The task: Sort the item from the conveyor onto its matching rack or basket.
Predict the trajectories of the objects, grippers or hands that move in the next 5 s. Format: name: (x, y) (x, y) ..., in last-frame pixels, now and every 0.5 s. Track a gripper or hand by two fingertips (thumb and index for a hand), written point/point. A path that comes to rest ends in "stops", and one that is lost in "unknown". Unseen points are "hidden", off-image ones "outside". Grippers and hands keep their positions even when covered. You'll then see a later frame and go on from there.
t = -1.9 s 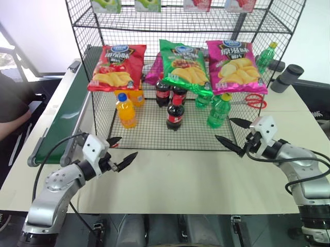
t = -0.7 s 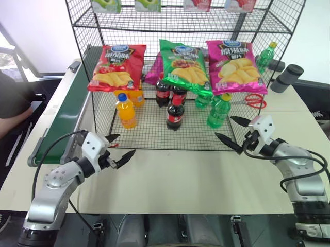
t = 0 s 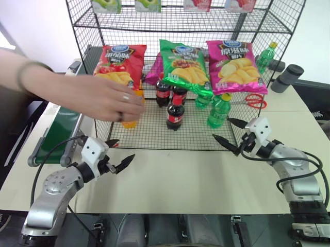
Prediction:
cola bottle with red cap: (175, 114) (175, 114) (171, 114) (52, 52) (72, 49) (89, 46) (86, 50) (81, 57) (76, 62) (73, 69) (68, 77)
left gripper: (120, 139)/(136, 154) (117, 136)/(134, 151) (118, 134)/(134, 149) (121, 132)/(137, 147) (102, 129)/(122, 140) (74, 123)/(98, 130) (39, 123)/(68, 122) (45, 123)/(73, 124) (45, 123)/(73, 124) (46, 124)/(74, 124) (48, 126)/(75, 125)
right gripper: (227, 119)/(212, 134) (227, 119)/(212, 135) (227, 119)/(211, 134) (226, 119)/(211, 135) (219, 119)/(205, 135) (213, 119)/(200, 135) (188, 119)/(176, 137) (178, 122)/(167, 142) (180, 118)/(168, 136) (180, 120)/(169, 138) (179, 122)/(167, 140)
human hand: (133, 93)/(144, 100) (183, 96)/(192, 100) (170, 101)/(178, 107) (18, 13)/(41, 9) (51, 18)/(66, 16) (78, 22)/(87, 22) outside outside outside outside outside

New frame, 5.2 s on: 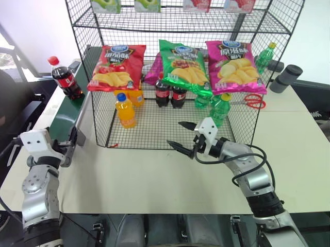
cola bottle with red cap: (66, 80) (61, 89) (55, 99) (49, 110) (44, 122) (40, 131) (86, 131) (133, 132) (154, 133) (158, 134) (174, 119)
left gripper: (48, 127)/(75, 126) (45, 130)/(72, 128) (42, 131)/(69, 128) (39, 132)/(67, 128) (37, 131)/(62, 128) (35, 131)/(58, 128) (83, 132)/(101, 138) (131, 133)/(144, 147) (153, 133)/(165, 153) (151, 136)/(165, 154) (137, 136)/(151, 153)
right gripper: (178, 122)/(167, 140) (178, 122)/(166, 140) (177, 122)/(165, 139) (176, 121)/(165, 139) (175, 121)/(164, 139) (174, 121)/(162, 139) (167, 119)/(156, 141) (159, 118)/(150, 142) (155, 120)/(145, 145) (156, 122)/(147, 140) (175, 110)/(166, 121)

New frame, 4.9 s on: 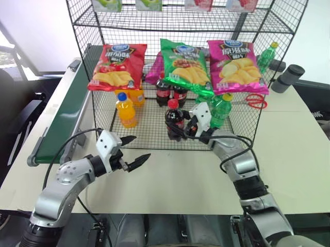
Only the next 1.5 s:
cola bottle with red cap: (175, 120) (173, 111) (171, 116) (171, 115)
right gripper: (174, 110)/(166, 122) (178, 108)/(166, 118) (181, 104)/(163, 112) (192, 107)/(177, 123)

